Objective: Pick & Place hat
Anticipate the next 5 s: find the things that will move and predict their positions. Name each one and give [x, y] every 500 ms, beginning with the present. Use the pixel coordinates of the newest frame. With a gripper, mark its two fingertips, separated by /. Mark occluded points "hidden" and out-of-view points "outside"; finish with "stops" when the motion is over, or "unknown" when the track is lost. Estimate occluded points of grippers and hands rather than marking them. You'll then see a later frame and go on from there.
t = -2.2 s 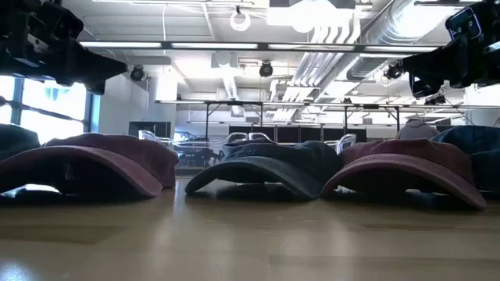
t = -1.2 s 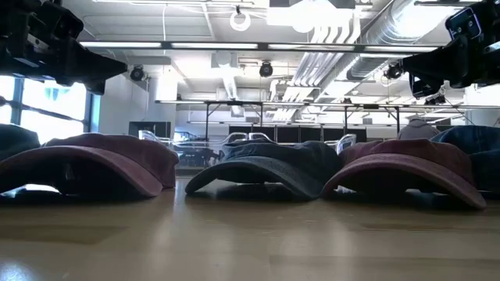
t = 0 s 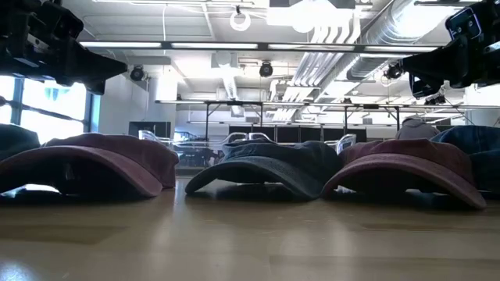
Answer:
dark blue baseball cap: [267, 169] [267, 169] [267, 169] [267, 169] [267, 169] [266, 169] [263, 169] [257, 166] [261, 136] [271, 152] [268, 165]
robot's left gripper: [124, 70]/[124, 70] [122, 69]/[122, 69] [149, 33]/[149, 33] [253, 76]/[251, 73] [299, 118]/[303, 126] [282, 146]/[284, 148] [279, 156]/[280, 159] [271, 172]/[271, 173] [270, 91]/[270, 91] [287, 129]/[287, 130] [281, 160]/[274, 160]

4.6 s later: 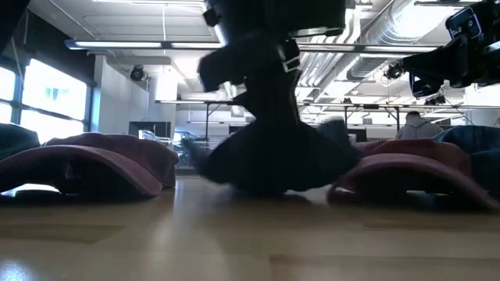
dark blue baseball cap: [272, 159] [267, 167] [247, 167] [231, 168] [237, 169] [261, 171] [272, 169] stops
robot's left gripper: [296, 153]/[296, 155] [262, 145]/[248, 142] [223, 138]/[225, 145] [195, 133]/[202, 149] [219, 141]/[224, 157] [337, 144]/[343, 134] [256, 157]/[257, 157] [273, 196]/[273, 196] [224, 156]/[224, 156] [244, 164]/[244, 164] [210, 177]/[210, 177]
robot's right gripper: [403, 64]/[402, 64] [403, 64]/[402, 64] [403, 64]/[402, 64] [403, 64]/[402, 64] [403, 64]/[402, 64] [403, 64]/[402, 64] [402, 64]/[401, 65] [402, 69]/[401, 70] [401, 56]/[400, 57] [399, 9]/[398, 11] [323, 55]/[322, 57]

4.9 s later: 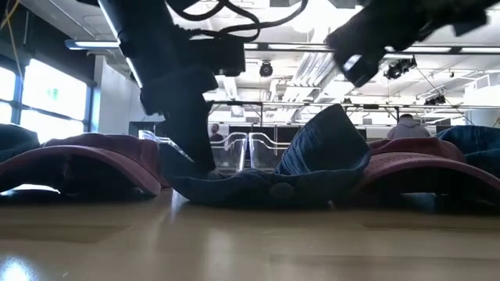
dark blue baseball cap: [272, 169] [265, 169] [259, 169] [258, 169] [260, 169] [262, 169] [267, 168] [274, 167] [284, 166] [295, 165] [298, 163]
maroon baseball cap: [411, 171] [411, 171] [411, 171] [411, 171] [413, 171] [416, 171] [419, 171] [423, 171] [426, 171] [429, 171] [431, 172]
robot's left gripper: [212, 170]/[212, 170] [187, 196]/[187, 196] [234, 150]/[234, 150] [236, 158]/[215, 168] [225, 176]/[199, 203] [231, 191]/[227, 197] [211, 181]/[210, 182] [224, 165]/[203, 179] [258, 163]/[257, 193] [269, 206]/[262, 222] [263, 178]/[260, 180]
robot's right gripper: [330, 44]/[329, 45] [327, 162]/[326, 162] [326, 126]/[325, 126] [331, 122]/[330, 122] [322, 179]/[302, 166] [325, 192]/[310, 181] [338, 198]/[334, 196] [314, 170]/[312, 169] [315, 152]/[312, 150] [327, 142]/[324, 140] [331, 147]/[327, 145]

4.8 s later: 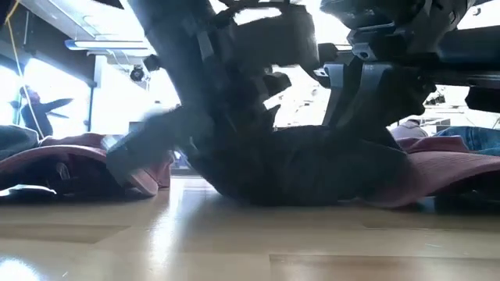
dark blue baseball cap: [301, 164] [294, 161] [287, 158] [259, 158] [257, 132] [253, 119] [276, 76] [298, 90] [332, 103] [345, 116] [337, 130]
maroon baseball cap: [431, 171] [430, 173] [428, 175] [423, 175] stops
robot's left gripper: [269, 210]/[268, 211] [255, 177]/[251, 179] [235, 173]/[235, 174] [222, 171]/[222, 171] [232, 143]/[228, 149] [192, 130]/[173, 157] [192, 144]/[184, 168] [241, 132]/[234, 144] [242, 127]/[238, 140] [242, 125]/[239, 140] [237, 132]/[234, 145]
robot's right gripper: [332, 147]/[328, 145] [330, 146]/[326, 145] [334, 138]/[318, 135] [340, 181]/[307, 161] [284, 157]/[283, 157] [277, 113]/[276, 112] [294, 44]/[294, 45] [315, 68]/[315, 69] [342, 72]/[342, 72] [330, 80]/[330, 80] [325, 100]/[326, 100]

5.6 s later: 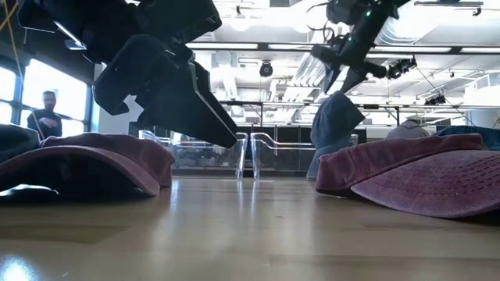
dark blue baseball cap: [335, 135] [334, 139] [333, 140] [332, 140] [328, 143] [327, 144] [330, 145] stops
robot's left gripper: [237, 133]/[234, 146] [237, 132]/[234, 145] [237, 132]/[234, 145] [237, 132]/[235, 145] [238, 131]/[236, 144] [238, 131]/[236, 144] [238, 131]/[236, 144] [238, 131]/[236, 144] [237, 131]/[235, 144] [239, 132]/[236, 143] [248, 129]/[245, 138]
robot's right gripper: [325, 91]/[338, 95] [340, 101]/[345, 102] [335, 111]/[337, 111] [349, 103]/[352, 106] [339, 130]/[339, 130] [343, 136]/[345, 136] [343, 101]/[348, 105] [342, 126]/[343, 126] [337, 94]/[337, 94] [389, 104]/[387, 109] [408, 173]/[409, 182]

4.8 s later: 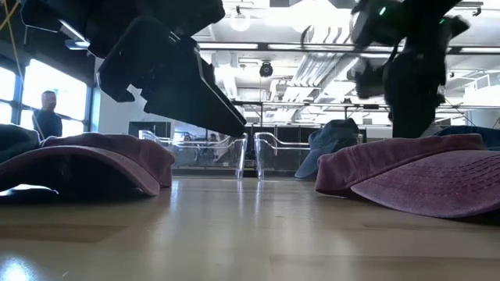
maroon baseball cap: [422, 175] [422, 175] [332, 135] [363, 156] [302, 108] [303, 162] [313, 166] [322, 171] [332, 176] [335, 174] [339, 171]
robot's left gripper: [245, 125]/[243, 135] [248, 134]/[247, 141] [220, 58]/[225, 71] outside outside outside [230, 31]/[217, 29] [308, 91]/[304, 88] [267, 174]/[255, 187] [313, 52]/[311, 31] [372, 141]/[387, 138]
robot's right gripper: [398, 153]/[400, 159] [410, 181]/[410, 188] [318, 83]/[318, 83] [362, 109]/[361, 109] [308, 45]/[308, 45] [372, 166]/[369, 165] [471, 105]/[429, 133] [372, 140]/[362, 141] [368, 159]/[368, 159] [361, 119]/[361, 119] [416, 107]/[416, 107]

